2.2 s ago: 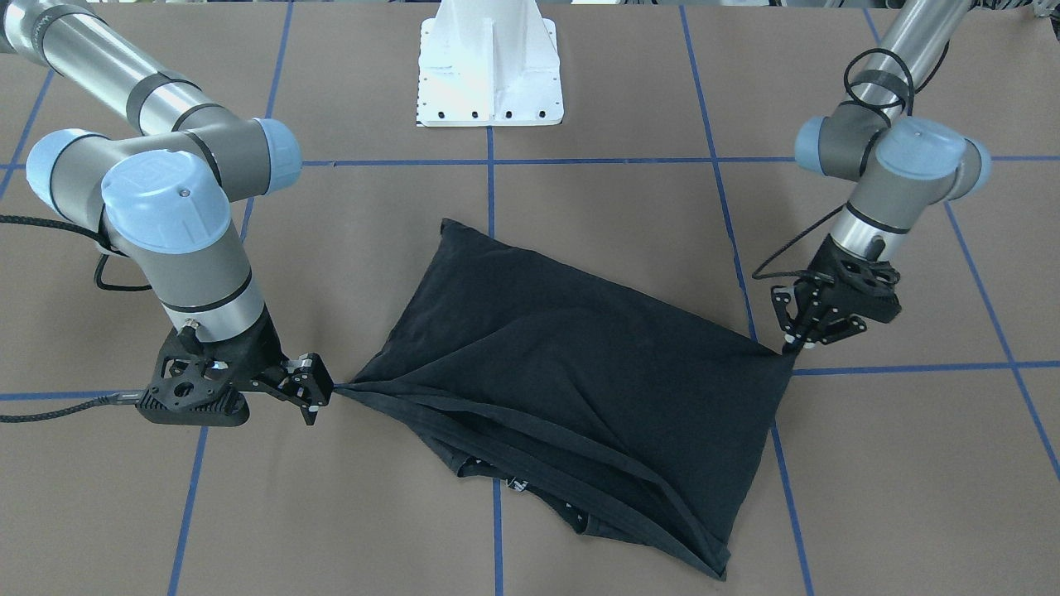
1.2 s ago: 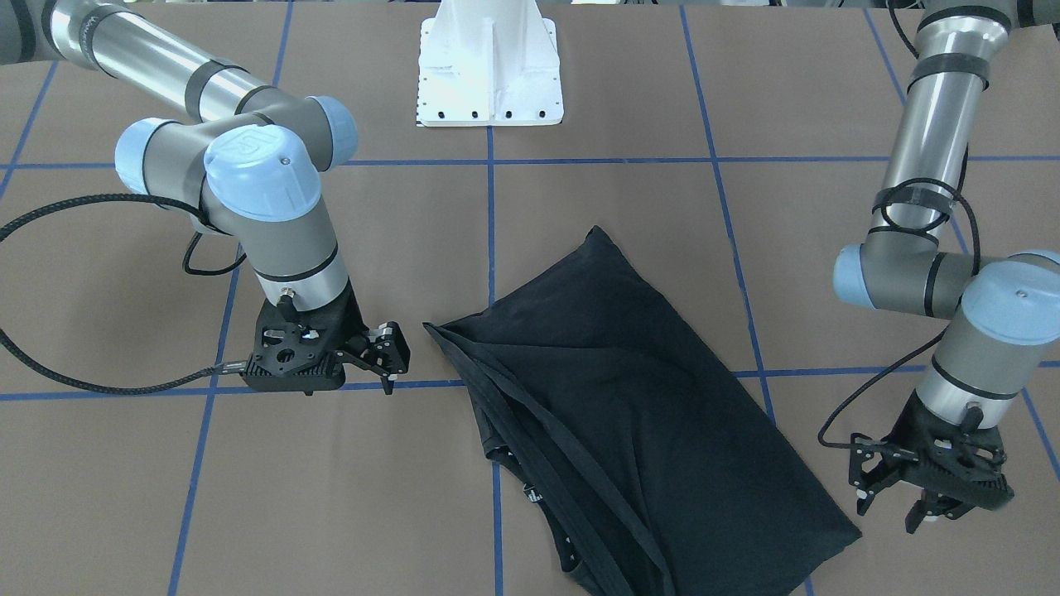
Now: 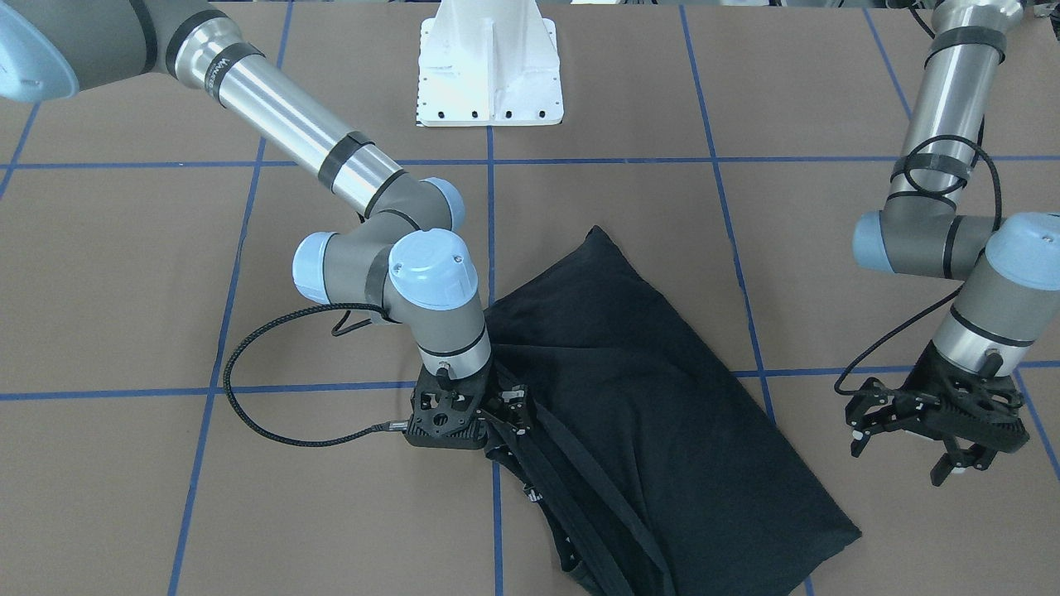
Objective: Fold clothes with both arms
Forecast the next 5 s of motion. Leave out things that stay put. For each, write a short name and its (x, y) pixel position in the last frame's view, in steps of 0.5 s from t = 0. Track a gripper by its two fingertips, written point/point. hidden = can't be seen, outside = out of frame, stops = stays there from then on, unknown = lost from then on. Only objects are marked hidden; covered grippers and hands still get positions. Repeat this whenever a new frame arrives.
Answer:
black garment: (639, 439) (639, 439) (640, 438) (643, 435) (646, 432) (623, 413) (582, 384) (567, 374) stops
robot's right gripper: (515, 441)/(453, 438) (518, 432)/(461, 430) (517, 428)/(471, 426) (507, 430)/(489, 429) (514, 415)/(512, 415) (487, 358)/(485, 358) (455, 295)/(453, 295) (452, 291)/(436, 291) (484, 282)/(427, 282) (489, 258)/(433, 262) (484, 225)/(434, 242)

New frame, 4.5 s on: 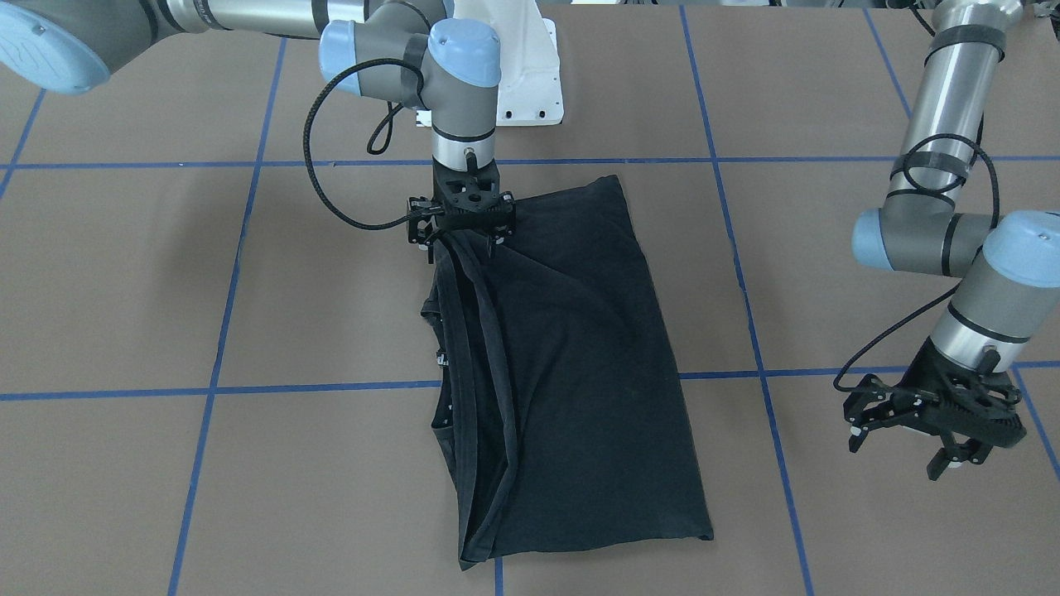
black garment: (565, 374) (565, 374) (565, 374) (565, 374) (565, 374) (565, 374) (555, 368) (538, 356) stops
robot's right gripper: (489, 256)/(433, 261) (483, 222)/(434, 240) (469, 209)/(424, 229) (453, 221)/(425, 234) (446, 224)/(431, 231) (442, 226)/(442, 226) (426, 221)/(426, 221) (393, 195)/(393, 195) (407, 192)/(396, 194) (458, 227)/(404, 236) (455, 263)/(399, 274)

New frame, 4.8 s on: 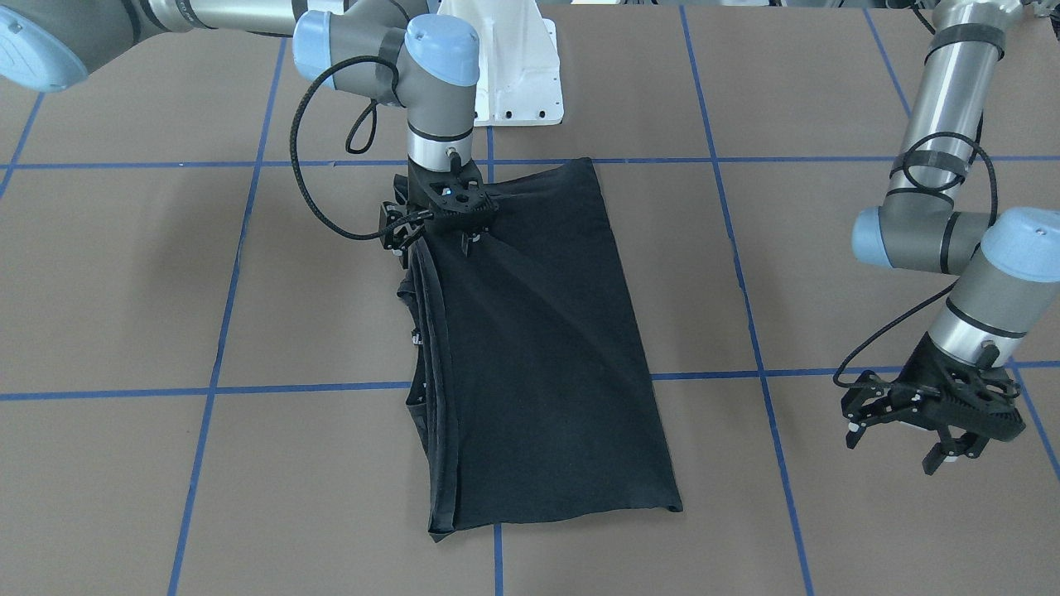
robot's right gripper: (465, 253)/(408, 265) (443, 273)/(389, 282) (437, 276)/(383, 285) (409, 286)/(353, 295) (352, 276)/(292, 286) (419, 301)/(358, 313) (455, 349)/(395, 358) (471, 387)/(413, 397) (461, 394)/(403, 405) (438, 404)/(379, 416) (390, 417)/(329, 431)

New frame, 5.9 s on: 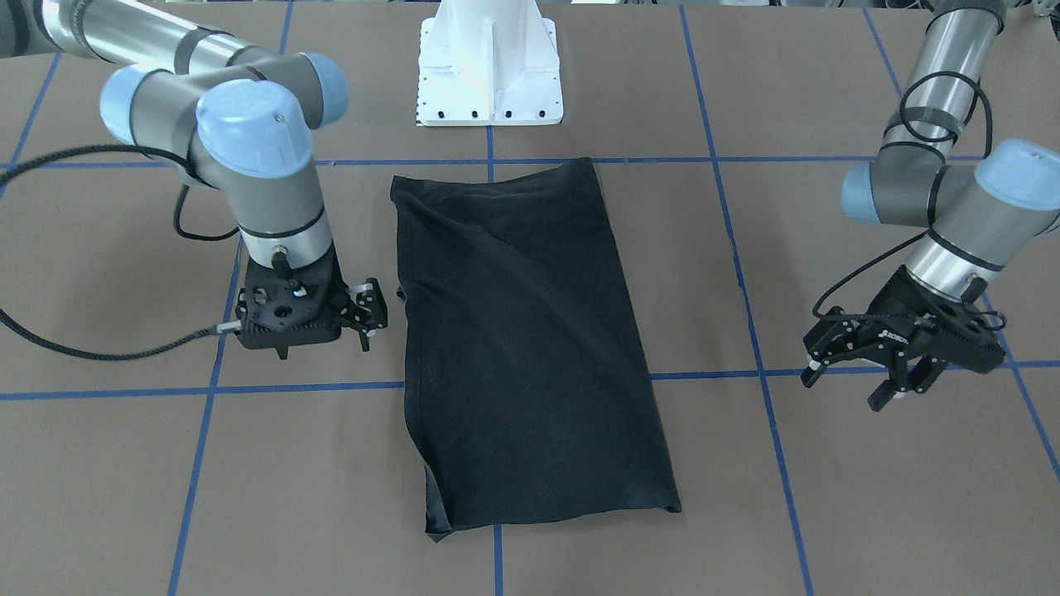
robot's left gripper: (867, 407)/(805, 384) (761, 313)/(707, 293) (657, 223)/(605, 210) (619, 184)/(572, 174) (611, 179)/(570, 173) (605, 176)/(569, 170) (600, 172)/(567, 167) (585, 172)/(577, 171) stops
robot's right gripper: (365, 348)/(291, 355) (336, 278)/(268, 283) (344, 248)/(280, 254) (344, 238)/(281, 245) (345, 238)/(281, 245) (344, 239)/(281, 245) (343, 240)/(279, 246) (344, 239)/(280, 246) (355, 235)/(291, 242) (407, 212)/(349, 216) (451, 197)/(401, 193)

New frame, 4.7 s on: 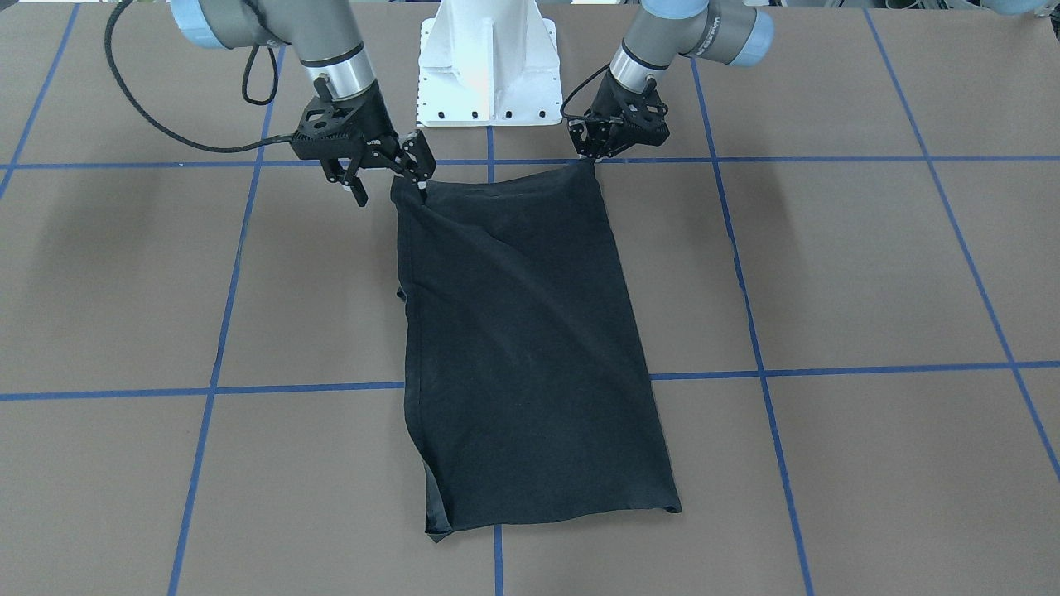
robot's right gripper: (423, 203)/(369, 204) (464, 200)/(416, 194) (470, 209)/(422, 201) (470, 205)/(422, 197) (468, 202)/(425, 195) (457, 204)/(442, 202) (449, 210)/(448, 210) (442, 217)/(442, 216) (446, 221)/(420, 218) (449, 221)/(398, 214) (452, 225)/(402, 217)

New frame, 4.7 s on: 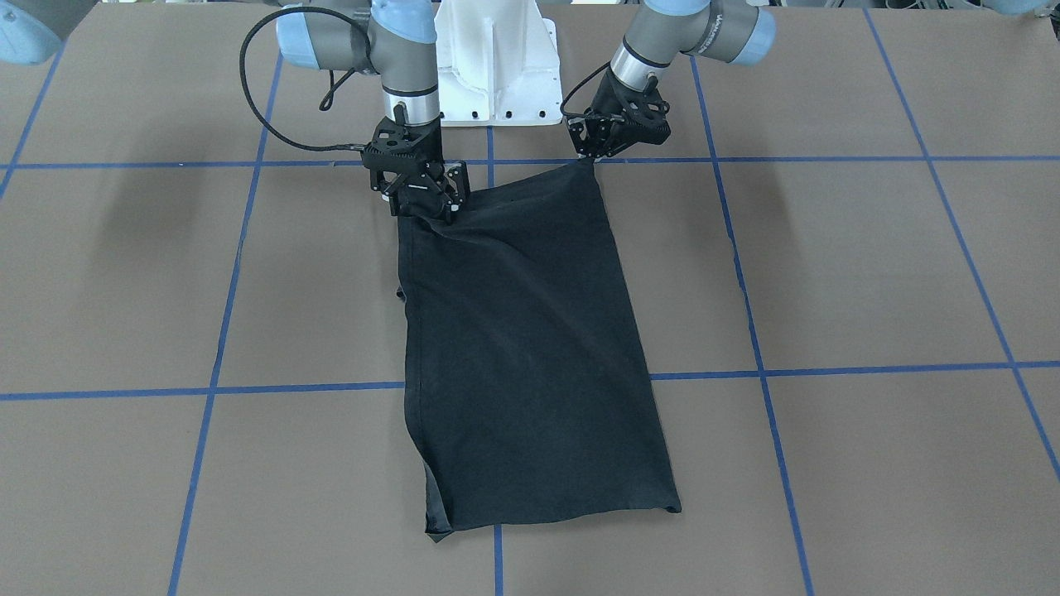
black garment: (532, 356) (532, 357) (533, 357) (533, 356) (533, 354) (516, 325) (497, 290) (486, 281) (489, 308) (491, 331) (494, 349)
robot's left gripper: (582, 172)/(581, 172) (582, 172)/(581, 172) (582, 172)/(581, 172) (582, 172)/(581, 172) (580, 166)/(579, 166) (575, 122)/(574, 121) (572, 91)/(571, 90) (572, 146)/(570, 145) (580, 220)/(579, 220) (593, 304)/(592, 304) (599, 335)/(598, 335)
robot's right gripper: (449, 222)/(399, 215) (453, 227)/(405, 218) (460, 228)/(422, 221) (446, 228)/(441, 227) (449, 217)/(444, 216) (434, 165)/(429, 164) (423, 120)/(417, 120) (426, 157)/(420, 156) (428, 212)/(422, 211) (432, 281)/(426, 279) (444, 345)/(438, 343)

